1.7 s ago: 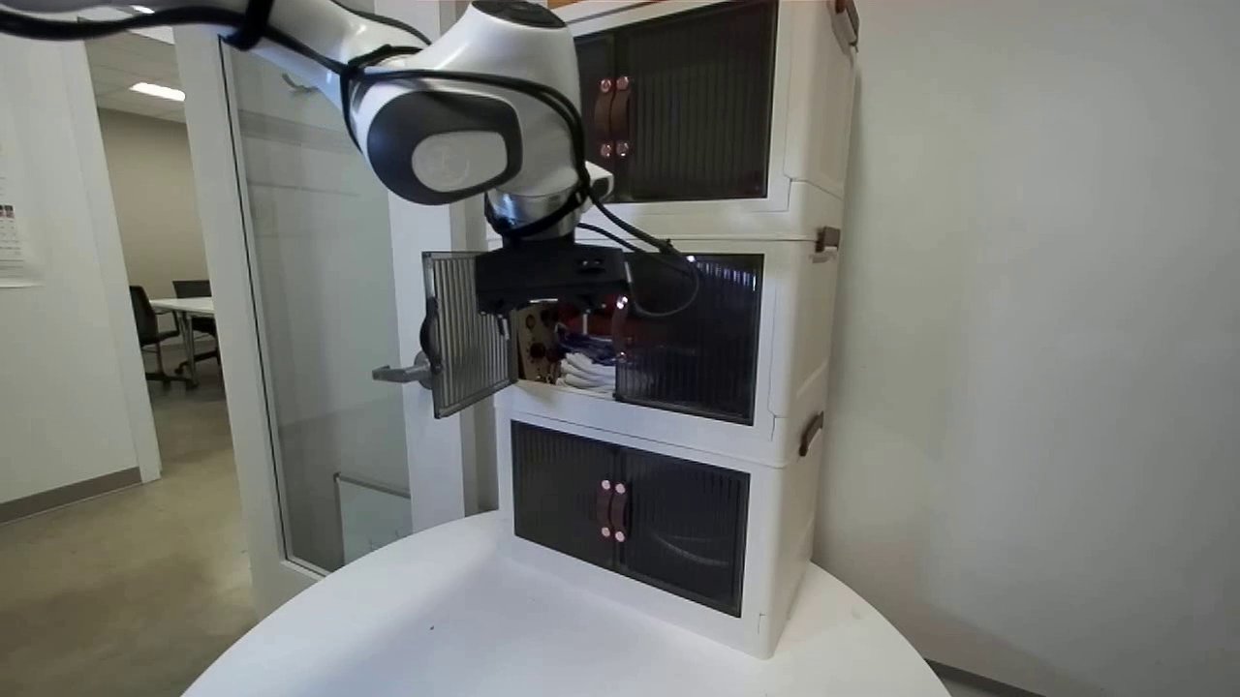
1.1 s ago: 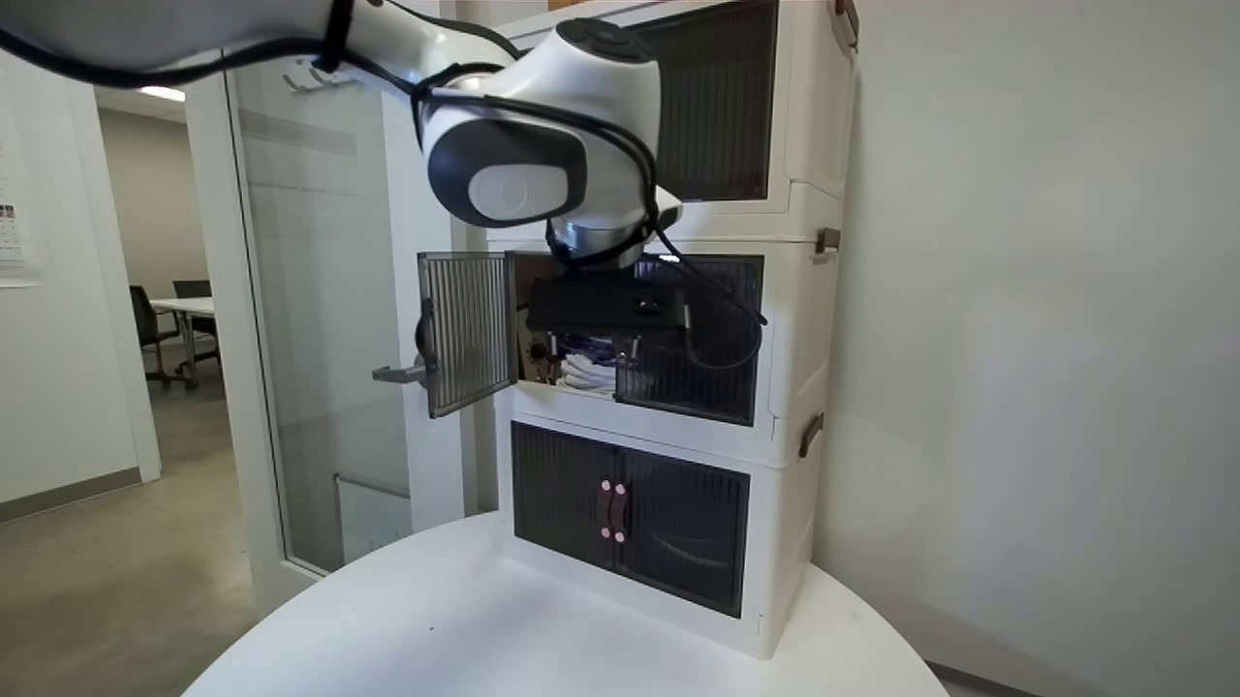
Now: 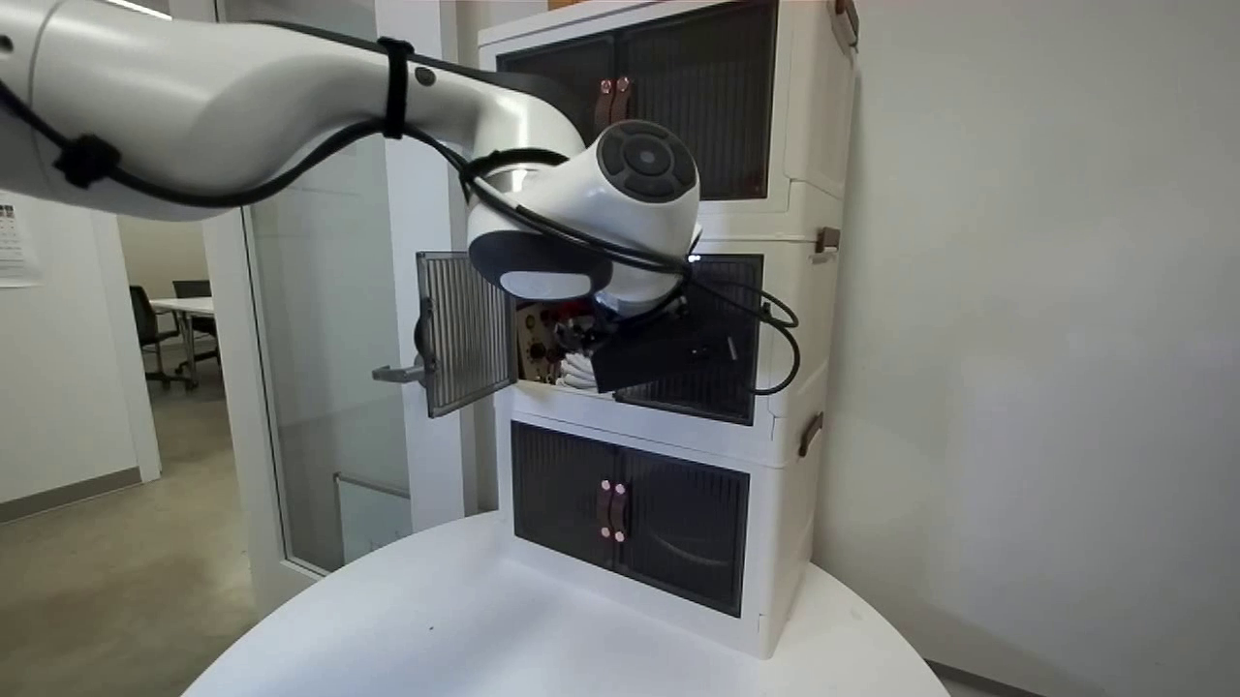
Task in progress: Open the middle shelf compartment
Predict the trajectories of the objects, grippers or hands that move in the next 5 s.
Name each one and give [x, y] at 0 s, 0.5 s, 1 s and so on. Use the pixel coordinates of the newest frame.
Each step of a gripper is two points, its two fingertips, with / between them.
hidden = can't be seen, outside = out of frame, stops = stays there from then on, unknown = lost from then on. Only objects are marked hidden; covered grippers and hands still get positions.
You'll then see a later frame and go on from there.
gripper: [653, 347]/[589, 360] [623, 343]/[562, 351] [612, 343]/[551, 350] [612, 343]/[551, 350] [612, 343]/[551, 350] [612, 343]/[551, 350] [612, 343]/[551, 350] [610, 344]/[549, 351] [606, 345]/[545, 351] [601, 351]/[537, 353] [595, 360]/[528, 360]

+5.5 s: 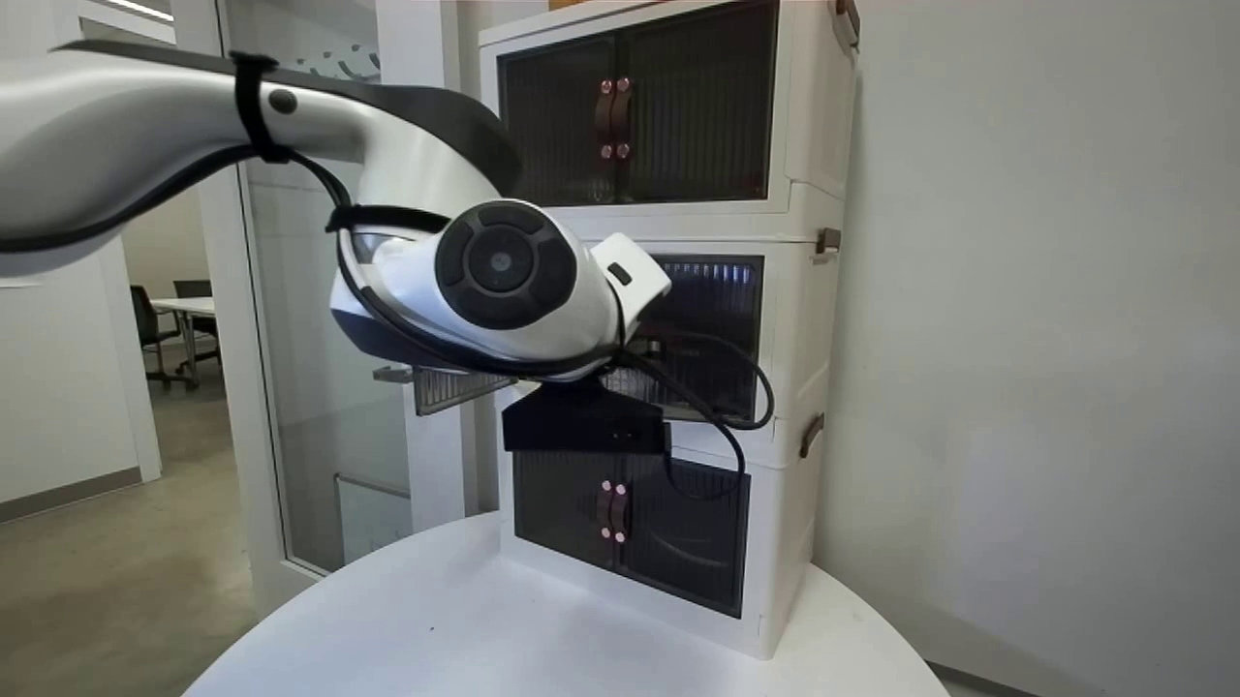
gripper: [633, 370]/[561, 369] [718, 380]/[639, 373] [815, 337]/[727, 336] [812, 197]/[724, 230] [809, 11]/[712, 54] outside/[705, 34] outside/[686, 75] outside/[563, 17] outside/[553, 29] [570, 110]/[476, 137] [553, 154]/[476, 163]

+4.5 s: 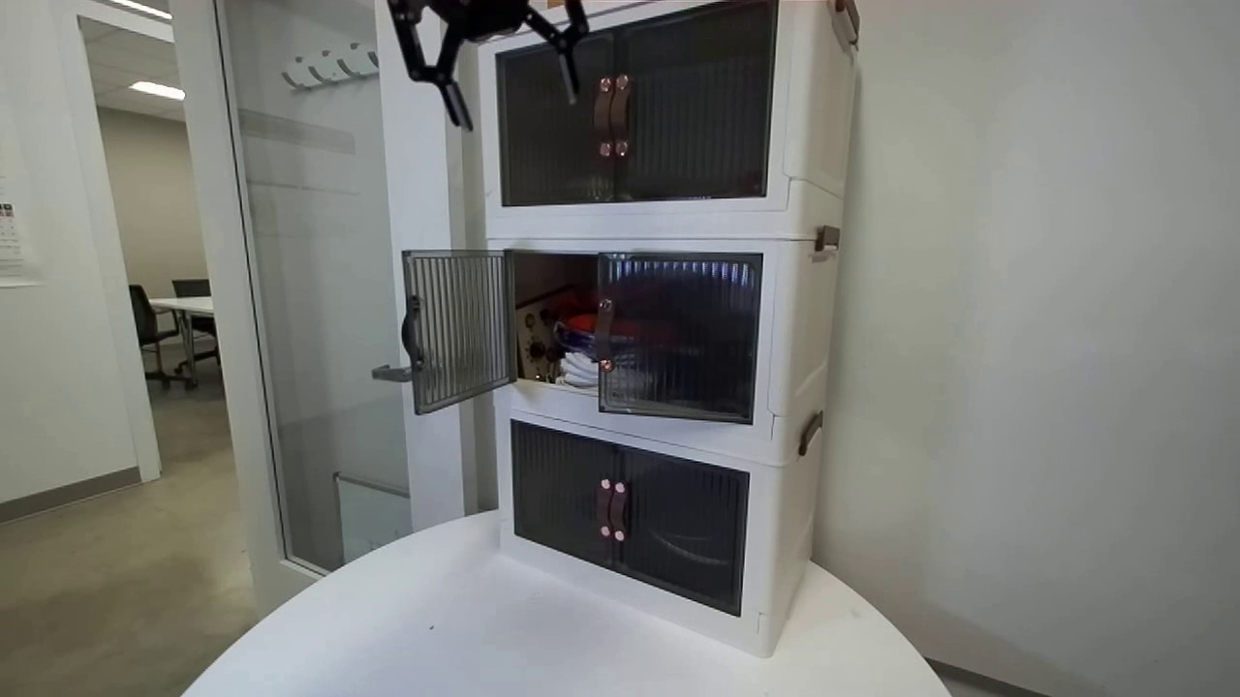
ribbed translucent door with brown handle: [678, 337] [678, 337] [678, 337] [678, 337] [678, 337] [678, 338] [682, 342] [699, 349] [717, 354] stops
gripper: [578, 104]/[484, 132] [550, 151]/[471, 161] [586, 171]/[528, 171] [614, 196]/[577, 189] [650, 245]/[633, 233] [636, 280]/[627, 265] [622, 304]/[615, 291] [662, 289]/[655, 278] [702, 320]/[668, 295] [582, 332]/[529, 308] [462, 298]/[389, 281]

